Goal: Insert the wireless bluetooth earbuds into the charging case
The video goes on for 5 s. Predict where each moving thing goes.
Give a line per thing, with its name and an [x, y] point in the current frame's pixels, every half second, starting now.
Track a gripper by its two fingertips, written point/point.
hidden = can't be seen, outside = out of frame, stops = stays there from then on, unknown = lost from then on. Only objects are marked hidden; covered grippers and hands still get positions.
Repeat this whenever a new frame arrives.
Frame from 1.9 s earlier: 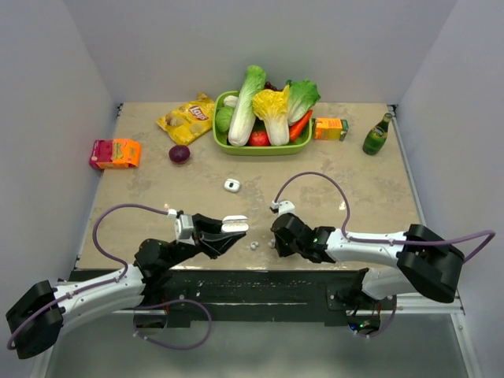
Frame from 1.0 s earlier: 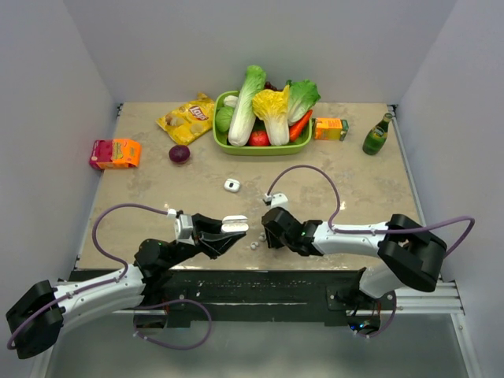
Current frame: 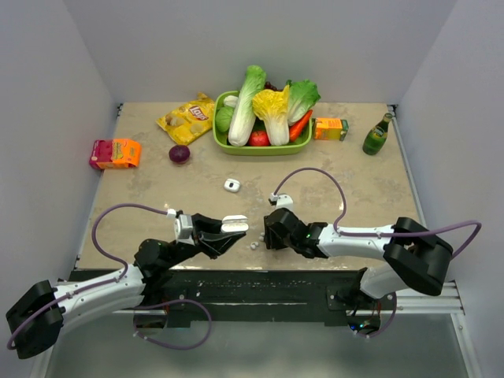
robot's right gripper: [265, 239]/[274, 237] [265, 235]/[274, 233] [265, 236]/[274, 234] [262, 235]/[272, 233] [258, 234]/[267, 231] [258, 233]/[259, 233] [264, 227]/[264, 227] [260, 229]/[270, 227] [261, 232]/[271, 229] [261, 233]/[271, 230] [256, 234]/[265, 232]

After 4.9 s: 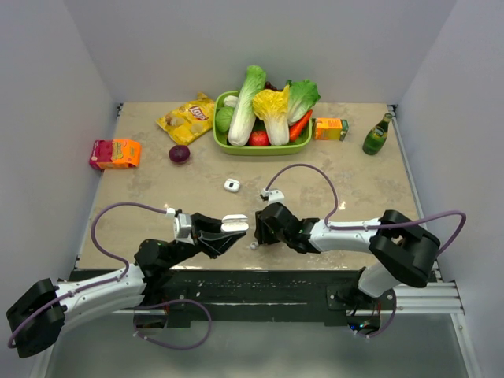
white charging case: [234, 224] [234, 224] [233, 223] [240, 226] [251, 239] [257, 248] [257, 249] [258, 250] [261, 247] [237, 232] [230, 227]
white earbud: hidden [258, 237] [262, 234] [276, 199] hidden hidden hidden hidden hidden hidden hidden
robot's left gripper: [242, 223]/[245, 231] [242, 223]/[245, 231] [242, 223]/[244, 231] [247, 225]/[249, 233] [263, 255]/[262, 263] [269, 253]/[266, 262] [269, 254]/[267, 263] [269, 254]/[267, 263] [270, 250]/[268, 259] [245, 231]/[246, 240] [239, 227]/[241, 235]
robot's right gripper: [256, 234]/[265, 231] [258, 232]/[259, 232] [261, 230]/[262, 230] [278, 194]/[278, 194] [267, 236]/[267, 236] [261, 249]/[261, 248] [258, 246]/[258, 245] [256, 247]/[256, 247] [272, 226]/[281, 212] [279, 234]/[279, 233] [259, 252]/[259, 252]

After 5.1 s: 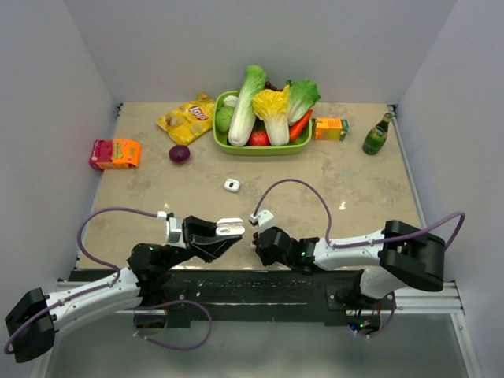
white charging case: [230, 227] [231, 227] [232, 227] [232, 227] [232, 227] [232, 227] [232, 227] [233, 227] [233, 227] [237, 231] [243, 237]
white earbud: [254, 246] [251, 243] hidden hidden [250, 235] [250, 236] [249, 236] hidden hidden hidden hidden
robot's left gripper: [239, 227]/[241, 235] [240, 227]/[242, 235] [240, 227]/[242, 235] [240, 227]/[242, 235] [241, 227]/[243, 235] [241, 227]/[243, 235] [241, 227]/[243, 235] [242, 227]/[244, 235] [242, 227]/[244, 235] [242, 227]/[244, 235] [253, 238]/[254, 246]
robot's right gripper: [257, 250]/[257, 250] [253, 246]/[253, 246] [245, 240]/[245, 240] [236, 234]/[245, 229] [252, 220]/[256, 218] [250, 231]/[258, 227] [249, 234]/[257, 229] [246, 234]/[254, 229] [246, 236]/[248, 235] [265, 212]/[265, 212] [264, 228]/[264, 228]

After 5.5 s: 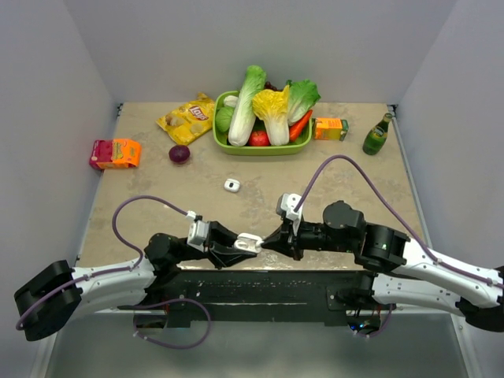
white charging case: [248, 243] [248, 244] [247, 245] [247, 244] [247, 242] [249, 241] [250, 241] [250, 243] [251, 235] [264, 213] [262, 200]
robot's left gripper: [257, 244]/[256, 254] [257, 247]/[257, 257] [257, 248]/[256, 257] [256, 247]/[256, 257] [256, 244]/[256, 253] [258, 244]/[258, 252] [259, 242]/[258, 251] [259, 243]/[259, 252] [259, 235]/[260, 244] [267, 214]/[272, 216] [264, 202]/[270, 203]
robot's right gripper: [262, 243]/[262, 243] [255, 251]/[255, 250] [254, 249]/[254, 249] [256, 247]/[256, 247] [255, 255]/[258, 242] [278, 210]/[278, 210] [264, 221]/[264, 221] [255, 230]/[255, 230] [265, 222]/[268, 220] [278, 220]/[291, 214] [277, 220]/[293, 214]

